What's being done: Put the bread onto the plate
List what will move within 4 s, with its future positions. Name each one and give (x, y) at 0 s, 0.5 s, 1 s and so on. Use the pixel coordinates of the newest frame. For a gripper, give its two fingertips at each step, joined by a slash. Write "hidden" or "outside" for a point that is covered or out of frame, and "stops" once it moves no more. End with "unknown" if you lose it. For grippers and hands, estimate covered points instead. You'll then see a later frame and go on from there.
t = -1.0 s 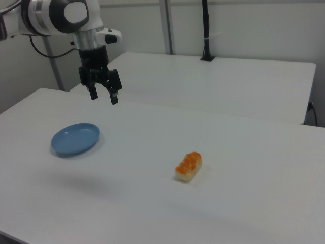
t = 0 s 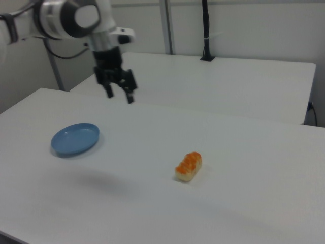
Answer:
orange-topped bread: (188, 167) (188, 167) (183, 161) (177, 156) (150, 150) (115, 144) (80, 138) (71, 137) (71, 137)
gripper: (132, 103)/(114, 98) (187, 147)/(168, 140) (195, 166)/(177, 160) (192, 162)/(182, 159) (134, 128)/(125, 125) (85, 125)/(76, 121) (77, 135)/(65, 129) (88, 109)/(73, 104) (122, 103)/(102, 99)

